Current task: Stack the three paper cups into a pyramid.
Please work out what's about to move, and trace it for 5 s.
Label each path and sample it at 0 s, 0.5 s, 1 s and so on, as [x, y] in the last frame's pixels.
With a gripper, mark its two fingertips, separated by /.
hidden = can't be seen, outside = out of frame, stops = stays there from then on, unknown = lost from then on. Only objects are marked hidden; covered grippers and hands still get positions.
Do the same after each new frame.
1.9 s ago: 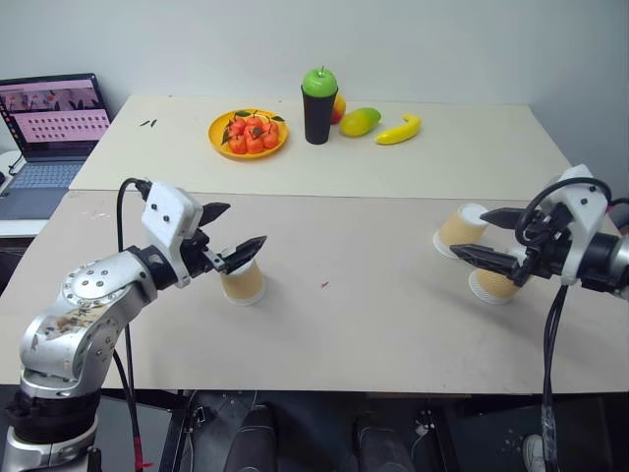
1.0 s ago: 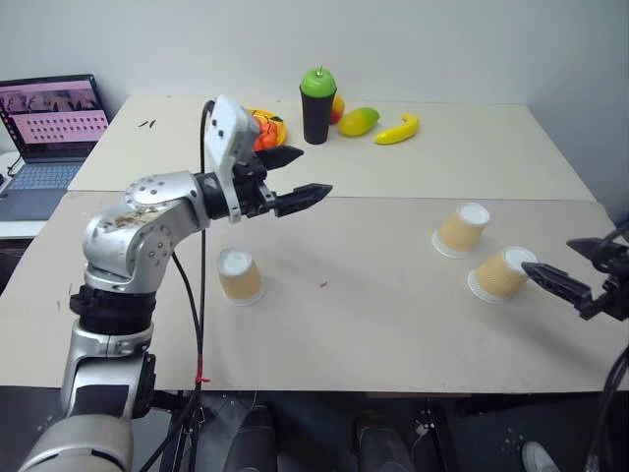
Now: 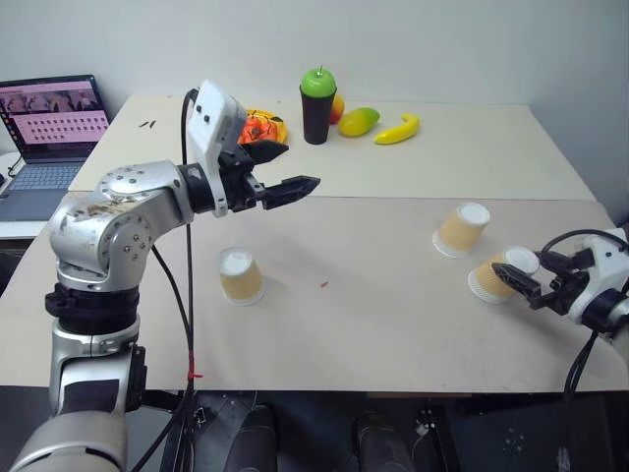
brown paper cup: [502, 274] [504, 265] [377, 248] [362, 254] [346, 260] [334, 265] stops
brown paper cup: [461, 230] [461, 230] hidden hidden hidden [461, 230] [461, 230] [461, 230] [461, 230] [455, 227] [435, 230]
left gripper: [289, 147]/[321, 179] [282, 149]/[314, 183] [283, 167]/[314, 200] [278, 172]/[310, 205] [274, 177]/[306, 209] [270, 180]/[303, 213] [288, 178]/[317, 211] [291, 170]/[319, 206] [280, 174]/[309, 210] [279, 178]/[308, 214] [279, 181]/[308, 217]
right gripper: [532, 253]/[491, 265] [528, 239]/[492, 254] [385, 211]/[362, 246] [391, 179]/[365, 208] [397, 147]/[369, 171] [456, 95]/[425, 107] [536, 232]/[495, 246] [496, 232]/[462, 246] [477, 217]/[445, 231] [472, 208]/[442, 223] [452, 207]/[422, 225]

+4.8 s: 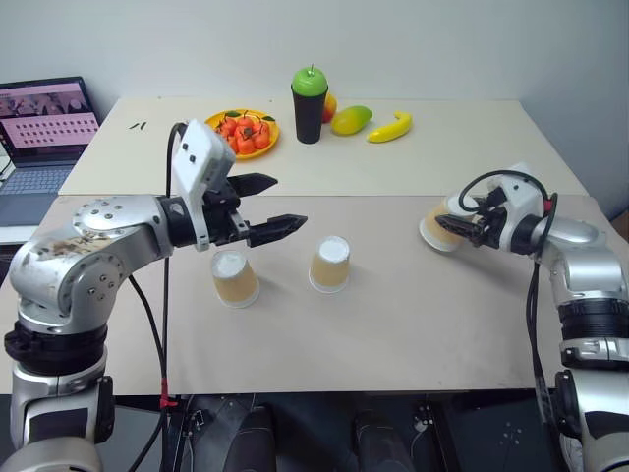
brown paper cup: [447, 223] [417, 240] [387, 257] [373, 269] [377, 272] stops
brown paper cup: [241, 276] [241, 276] [241, 276] [241, 276] [241, 276] [241, 276] [241, 276] [241, 276] [241, 276] [280, 228] [326, 209]
left gripper: [278, 181]/[308, 217] [280, 182]/[310, 218] [282, 182]/[311, 218] [284, 183]/[313, 218] [285, 182]/[314, 218] [239, 233]/[269, 264] [211, 254]/[246, 279] [215, 252]/[250, 272] [225, 248]/[259, 263] [270, 192]/[302, 218] [325, 169]/[350, 204]
right gripper: [464, 201]/[434, 217] [434, 217]/[404, 237] [403, 234]/[374, 257] [379, 236]/[353, 262] [384, 207]/[360, 234] [412, 199]/[402, 235] [417, 212]/[412, 252] [423, 215]/[417, 255] [432, 214]/[423, 255] [442, 225]/[431, 264] [449, 243]/[433, 279]

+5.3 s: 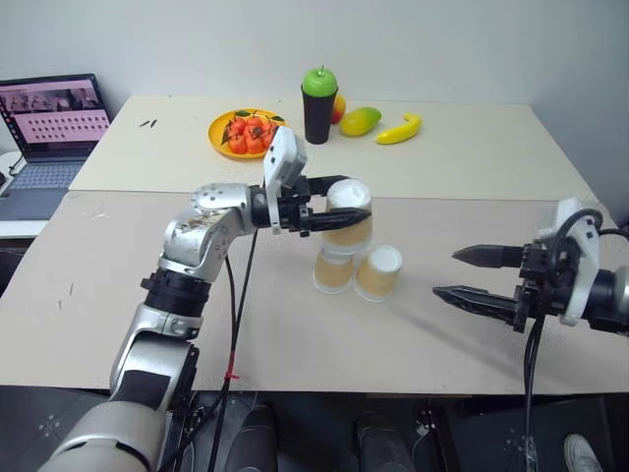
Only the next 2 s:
brown paper cup: [347, 216] [368, 222] [365, 230] stops
left gripper: [352, 179]/[371, 213] [375, 184]/[392, 222] [374, 193]/[389, 231] [384, 188]/[395, 233] [390, 164]/[402, 213]

